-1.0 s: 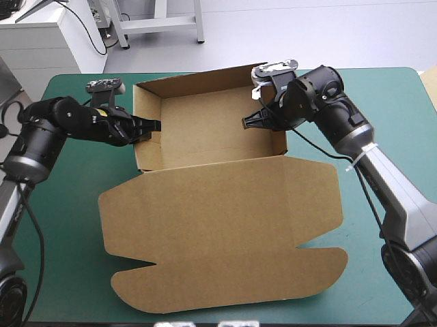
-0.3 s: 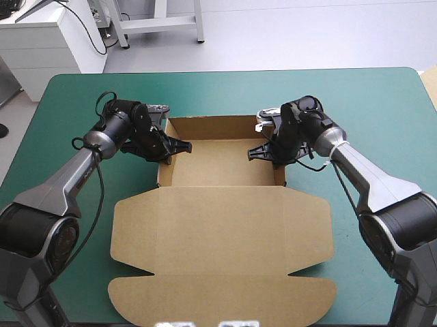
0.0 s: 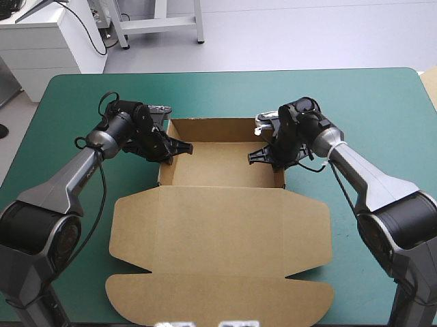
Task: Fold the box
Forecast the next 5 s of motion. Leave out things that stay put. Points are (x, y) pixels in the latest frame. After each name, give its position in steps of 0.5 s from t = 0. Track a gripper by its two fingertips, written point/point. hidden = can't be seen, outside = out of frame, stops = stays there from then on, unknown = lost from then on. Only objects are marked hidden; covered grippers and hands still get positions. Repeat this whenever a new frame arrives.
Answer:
brown cardboard box: (221, 228) (220, 228) (220, 227) (220, 227) (220, 227) (227, 227) (235, 228) (286, 199) (364, 190) (397, 199) (403, 203)
left gripper: (172, 162)/(167, 163) (167, 137)/(157, 139) (161, 113)/(146, 116) (122, 148)/(105, 146) (112, 236)/(94, 231) (107, 244)/(87, 240) (101, 253)/(81, 249) stops
right gripper: (274, 169)/(280, 169) (272, 155)/(284, 154) (269, 142)/(288, 139) (274, 140)/(293, 138) (268, 149)/(287, 147) (272, 155)/(285, 153) (276, 160)/(282, 159) (339, 143)/(344, 142) outside outside outside

